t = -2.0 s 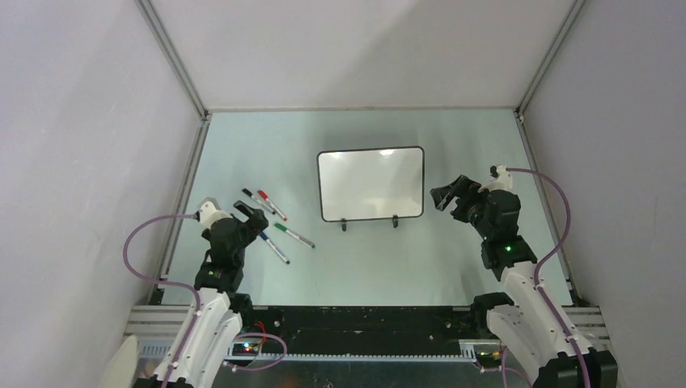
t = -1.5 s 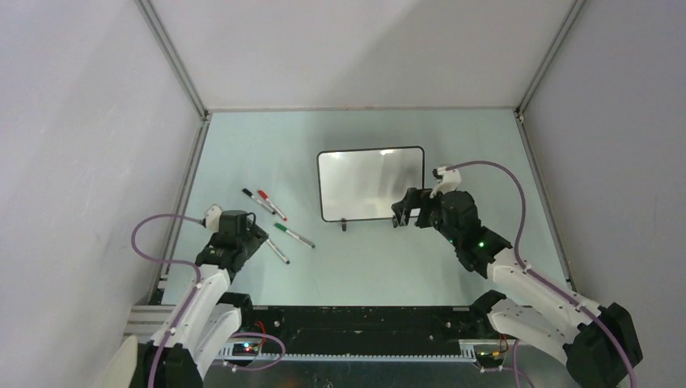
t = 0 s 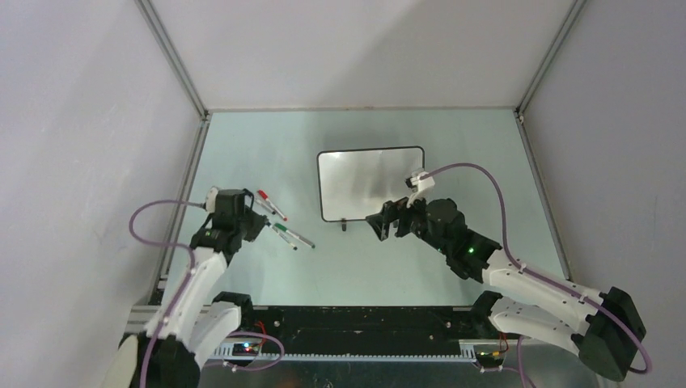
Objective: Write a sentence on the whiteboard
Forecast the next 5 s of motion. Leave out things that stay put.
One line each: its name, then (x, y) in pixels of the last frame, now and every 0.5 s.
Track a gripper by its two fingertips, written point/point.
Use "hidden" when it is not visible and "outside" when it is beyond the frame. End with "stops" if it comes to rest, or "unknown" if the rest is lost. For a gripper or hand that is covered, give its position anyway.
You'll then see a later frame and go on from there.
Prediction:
blue marker body: (282, 235) (300, 221) (302, 216) (302, 213) (302, 212) (303, 213) (320, 226) (342, 225) (365, 217) (383, 210) (399, 208)
blue marker cap: (268, 222) (283, 210) (288, 204) (288, 202) (288, 202) (290, 203) (279, 211) (270, 223) (264, 236) (259, 245) hidden
robot's left gripper: (265, 221)/(265, 221) (282, 209)/(282, 209) (288, 202)/(288, 202) (288, 201)/(288, 201) (287, 201)/(287, 201) (289, 202)/(289, 202) (289, 208)/(289, 208) (257, 223)/(257, 223) (254, 252)/(257, 243) (269, 221)/(287, 205) (298, 201)/(319, 199)
robot's right gripper: (367, 217)/(390, 205) (316, 223)/(338, 211) (296, 211)/(315, 204) (296, 215)/(307, 212) (294, 216)/(305, 213) (300, 212)/(301, 212) (311, 223)/(312, 222) (341, 224)/(342, 224) (365, 220)/(366, 220) (384, 213)/(385, 213) (400, 211)/(401, 211)

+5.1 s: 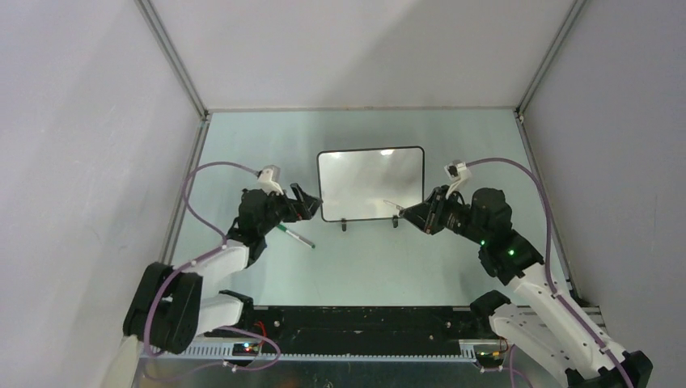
blue marker body: (401, 208) (402, 209) (402, 210) (405, 210) (418, 206) (434, 202) (441, 203) (429, 185) (415, 170) (400, 166) (385, 161)
robot's left gripper: (299, 201)/(320, 199) (320, 191)/(332, 194) (332, 196)/(334, 196) (327, 204)/(335, 206) (299, 192)/(317, 196) (265, 197)/(286, 190) (275, 196)/(296, 190) (288, 199)/(309, 196) (286, 196)/(308, 194) (302, 196)/(318, 197) (322, 191)/(333, 193)
robot's right gripper: (401, 211)/(402, 211) (403, 213)/(404, 213) (403, 213)/(404, 213) (404, 213)/(405, 213) (421, 205)/(422, 205) (439, 207)/(440, 208) (434, 201)/(435, 201) (425, 176)/(427, 176) (412, 167)/(413, 167) (398, 163)/(399, 163) (381, 164)/(382, 164)

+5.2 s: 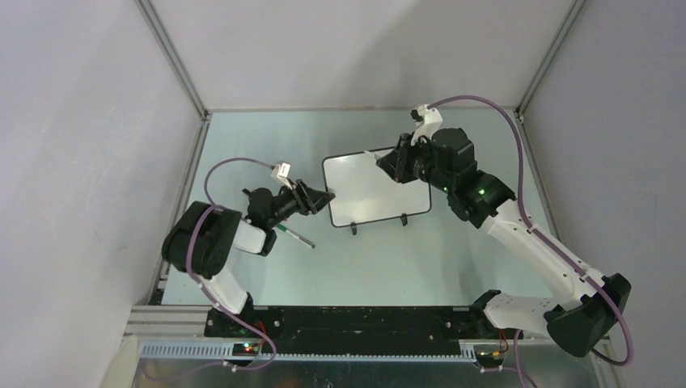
blue marker body: (381, 160) (374, 162) (364, 169) (359, 172) (353, 174) (350, 173) (350, 173) (349, 173) (347, 171) stops
robot's right gripper: (379, 161)/(380, 161) (373, 162)/(375, 162) (360, 169)/(362, 169) (355, 173)/(356, 172) (348, 174)/(350, 173) (346, 172)/(348, 171) stops

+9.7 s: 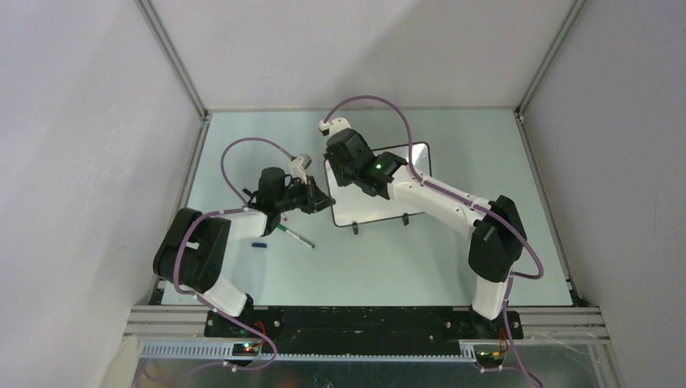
blue marker body: (338, 166) (338, 168) (339, 170) (340, 173) (342, 176) (340, 176) (342, 175) (353, 171) stops
robot's right gripper: (340, 171)/(341, 170) (340, 172)/(341, 172) (344, 175)/(346, 175) (348, 177)/(350, 176) (347, 181)/(348, 180) (343, 181)/(344, 180) (341, 183)/(342, 182) (351, 174)/(353, 173) stops

